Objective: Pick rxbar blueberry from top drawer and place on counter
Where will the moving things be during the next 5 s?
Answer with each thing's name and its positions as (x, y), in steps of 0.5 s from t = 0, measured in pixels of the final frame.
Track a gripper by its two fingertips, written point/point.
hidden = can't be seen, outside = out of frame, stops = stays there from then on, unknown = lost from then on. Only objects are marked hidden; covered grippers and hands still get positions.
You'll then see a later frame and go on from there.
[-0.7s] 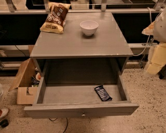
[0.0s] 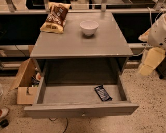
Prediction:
robot gripper with yellow fingers: (139, 77)/(138, 71) (130, 82)/(129, 77) (121, 87)/(120, 82) (113, 91)/(113, 86) (108, 94)/(108, 88) (103, 96)/(104, 91) (100, 97)/(102, 92) (99, 99)/(101, 92) (98, 100)/(101, 93) (97, 100)/(100, 93) (97, 98)/(100, 91)

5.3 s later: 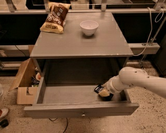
dark blue RXBAR snack bar: (104, 93) (105, 90) (109, 79) (112, 72) (112, 63) (110, 52) (108, 37) (106, 37) (102, 35) (101, 37) (99, 38)
robot gripper with yellow fingers: (99, 94)/(101, 87) (100, 92)/(102, 84) (104, 81)/(107, 72) (108, 74)/(111, 65) (108, 66)/(111, 56) (106, 54)/(109, 44) (103, 38)/(106, 29) (101, 38)/(104, 29) (97, 36)/(100, 27) (96, 37)/(99, 29) (94, 38)/(97, 31)

